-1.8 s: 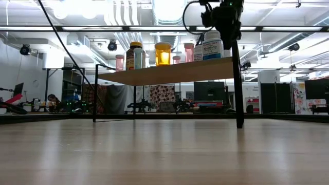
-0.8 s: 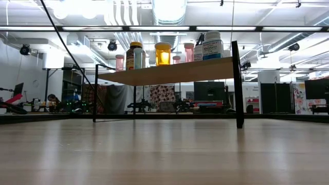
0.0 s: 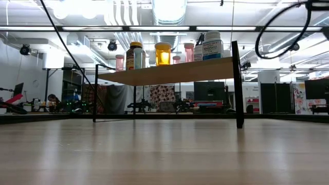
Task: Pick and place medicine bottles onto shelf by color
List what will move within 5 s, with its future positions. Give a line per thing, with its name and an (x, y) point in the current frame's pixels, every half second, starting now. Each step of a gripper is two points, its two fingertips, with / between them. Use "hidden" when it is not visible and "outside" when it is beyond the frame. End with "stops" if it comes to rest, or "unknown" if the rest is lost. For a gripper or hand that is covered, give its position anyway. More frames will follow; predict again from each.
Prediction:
green translucent pill bottle: hidden hidden hidden hidden hidden hidden (208, 68) (210, 97) (212, 114) stops
robot's left gripper: outside outside outside outside outside outside outside outside outside outside (221, 36)/(244, 23)
robot's right gripper: outside outside outside outside outside outside (203, 70)/(203, 72) (206, 90)/(207, 91) (207, 91)/(208, 92) (246, 39)/(237, 45) (265, 28)/(255, 37)

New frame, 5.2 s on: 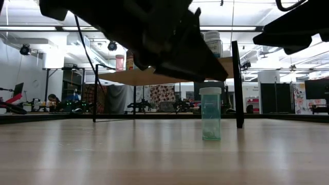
green translucent pill bottle: (211, 114) (211, 114) (211, 114) (212, 105) (184, 51) (161, 16) (153, 53) (152, 62) (153, 66) stops
robot's left gripper: (211, 68)/(232, 64) (214, 87)/(235, 86) (217, 87)/(230, 87) (220, 81)/(227, 80) (201, 3)/outside (159, 4)/(163, 3) (156, 41)/(159, 41) (157, 50)/(160, 50) (155, 53)/(159, 53) (154, 46)/(159, 46) outside

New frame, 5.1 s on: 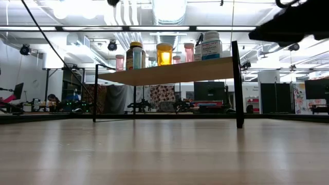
robot's left gripper: outside outside outside outside (78, 8)/(74, 3) (78, 19)/(74, 15) (79, 22)/(76, 19) stops
robot's right gripper: (262, 31)/(252, 37) (233, 9)/(225, 12) (240, 2)/(233, 6) outside outside (269, 6)/(269, 6) (261, 20)/(261, 20) (260, 21)/(260, 21) (252, 54)/(252, 54) stops

